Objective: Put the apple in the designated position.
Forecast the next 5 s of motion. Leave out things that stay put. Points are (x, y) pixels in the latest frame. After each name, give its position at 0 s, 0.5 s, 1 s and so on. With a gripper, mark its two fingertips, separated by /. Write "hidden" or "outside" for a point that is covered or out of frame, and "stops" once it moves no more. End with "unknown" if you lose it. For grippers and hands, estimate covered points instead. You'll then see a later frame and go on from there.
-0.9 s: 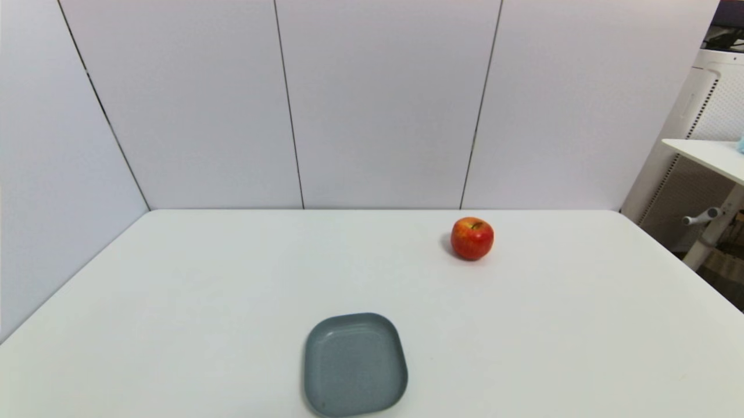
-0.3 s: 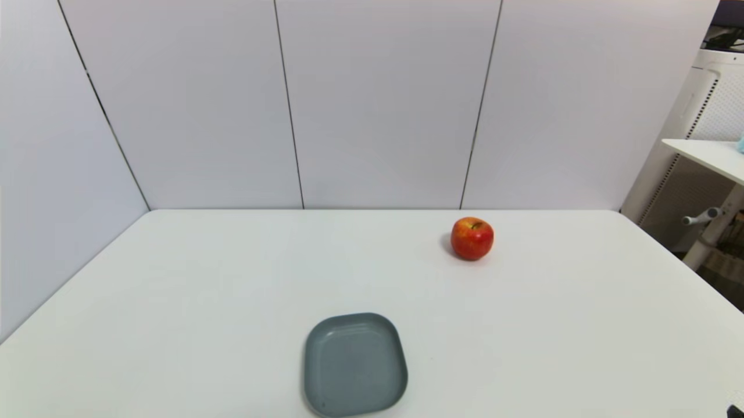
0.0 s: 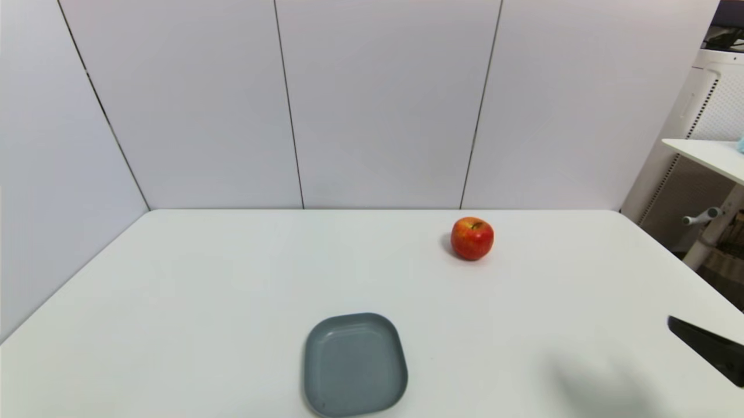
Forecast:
red apple: (472, 238) (472, 238) (472, 238) (472, 238) (473, 238) (477, 236) (481, 233) (490, 300) (482, 331) (470, 343) (465, 346)
robot's right gripper: (677, 333)/outside (506, 228)/(547, 213) (452, 227)/(483, 211) (450, 235)/(481, 220) (451, 242)/(481, 227) (462, 244)/(483, 233) (469, 240)/(488, 227) (490, 332)/(489, 295) (474, 365)/(468, 317) (468, 374)/(462, 323) (468, 364)/(463, 307)

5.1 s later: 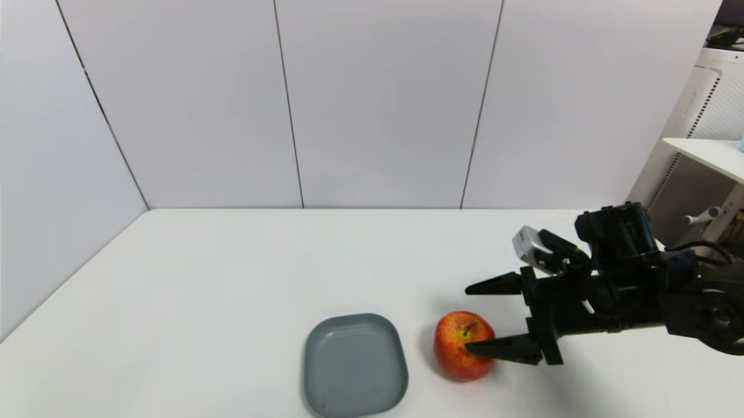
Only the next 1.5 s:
robot's right gripper: (472, 352)/(471, 298) (596, 346)/(642, 315) outside outside

